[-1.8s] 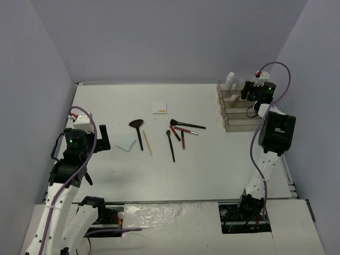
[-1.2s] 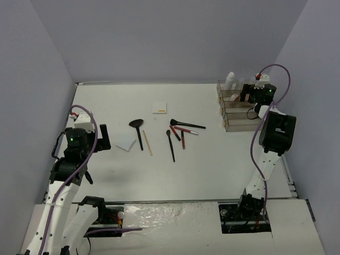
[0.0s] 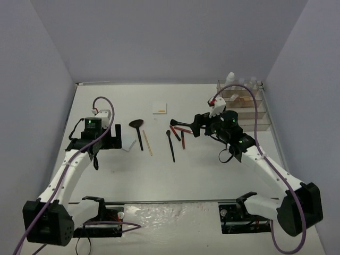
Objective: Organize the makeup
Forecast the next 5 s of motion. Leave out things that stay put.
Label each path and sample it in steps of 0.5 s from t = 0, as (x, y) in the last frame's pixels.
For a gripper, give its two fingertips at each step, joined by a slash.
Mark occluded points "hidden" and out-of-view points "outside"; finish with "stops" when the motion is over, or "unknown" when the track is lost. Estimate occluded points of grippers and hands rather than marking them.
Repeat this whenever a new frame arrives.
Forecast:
white square packet with yellow label: (126, 143) (126, 143) (126, 143) (128, 143) (137, 141) (150, 139) (156, 140) hidden hidden (184, 113) hidden
robot's left gripper: (102, 142)/(121, 142) (113, 138)/(130, 140) (118, 141)/(134, 145) (124, 141)/(136, 146) (123, 141)/(135, 146) (140, 132)/(151, 143) (147, 132)/(157, 145) (146, 132)/(157, 145) (144, 129)/(158, 145) (126, 125)/(146, 136) (100, 122)/(123, 123)
robot's right gripper: (189, 125)/(207, 119) (194, 132)/(212, 125) (194, 132)/(212, 125) (194, 132)/(212, 125) (189, 135)/(205, 127) (175, 128)/(185, 119) (153, 139)/(160, 134) (150, 139)/(152, 138) (156, 133)/(158, 132) (185, 114)/(188, 113) (220, 99)/(223, 100)

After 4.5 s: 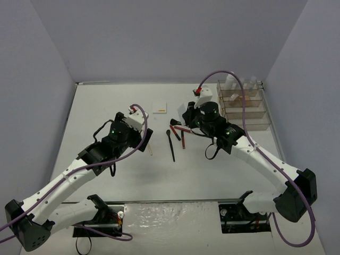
white square packet with yellow label: (184, 113) hidden hidden hidden hidden hidden (246, 93) (246, 94) hidden hidden (247, 97)
robot's left gripper: (128, 125)/(147, 136) (102, 122)/(125, 124) (91, 122)/(114, 121) (87, 122)/(109, 120) (85, 122)/(107, 120) (85, 123)/(107, 120) (85, 124)/(106, 120) (85, 124)/(107, 120) (86, 124)/(107, 120) (86, 124)/(108, 120) (88, 125)/(109, 122)
robot's right gripper: (183, 115)/(186, 114) (218, 100)/(221, 101) (237, 95)/(239, 95) (245, 93)/(248, 95) (248, 85)/(250, 86) (253, 89)/(254, 91) (253, 92)/(254, 93) (252, 90)/(254, 93) (246, 89)/(251, 95) (221, 83)/(237, 90) (182, 89)/(200, 88)

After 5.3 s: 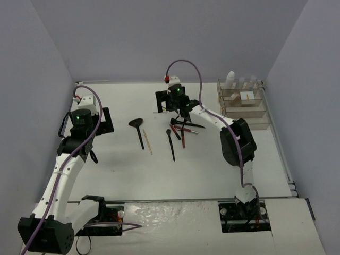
white square packet with yellow label: (159, 108) (159, 108) (159, 108) (159, 108) hidden (187, 94) (251, 88) (247, 95) (248, 95) (247, 96) hidden
robot's right gripper: (159, 107)/(176, 103) (154, 110)/(170, 107) (151, 110)/(168, 107) (150, 111)/(166, 110) (153, 112)/(166, 110) (188, 81)/(203, 82) (245, 86)/(259, 92) (238, 95)/(251, 97) (240, 94)/(253, 94) (238, 96)/(253, 96) (222, 77)/(242, 76)

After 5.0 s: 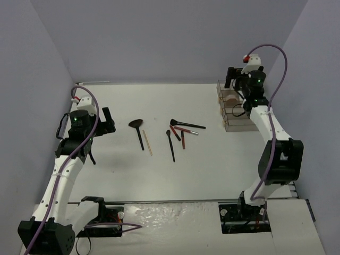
thin gold makeup pencil: (148, 142) (148, 142) (148, 142) (148, 142) (151, 139) (174, 116) hidden hidden (237, 109) stops
robot's right gripper: (226, 78)/(246, 77) (171, 128)/(188, 121) (150, 151)/(160, 145) (149, 150)/(153, 147) (152, 146)/(153, 146) (186, 118)/(188, 118) (233, 109)/(234, 110) (236, 105)/(236, 107) (239, 107)/(239, 109) (237, 98)/(240, 109) (205, 105)/(218, 109)

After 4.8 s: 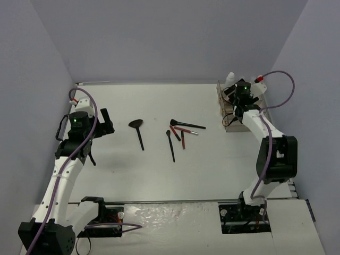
orange-red lip gloss with black cap: (183, 140) (183, 140) hidden hidden hidden hidden hidden (242, 107) hidden hidden (242, 107)
robot's right gripper: (229, 91)/(238, 101) (191, 126)/(200, 126) (182, 141)/(190, 140) (182, 145)/(186, 144) (194, 129)/(197, 129) (246, 106)/(248, 107) (247, 100)/(248, 102) (238, 101)/(241, 108) (228, 92)/(237, 98) (182, 132)/(191, 128) (175, 143)/(182, 138)

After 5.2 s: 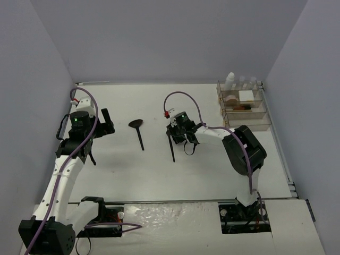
red lip gloss with silver cap: hidden hidden (186, 130) (186, 130) (186, 130) (186, 130) (186, 130) hidden hidden hidden (246, 103)
robot's right gripper: (174, 139)/(178, 136) (171, 132)/(173, 131) (227, 96)/(229, 97) (242, 107)/(243, 109) (236, 103)/(240, 110) (194, 112)/(207, 111) (186, 137)/(197, 131) (180, 138)/(188, 133) (181, 138)/(182, 137) (232, 97)/(234, 98) (243, 102)/(243, 104)

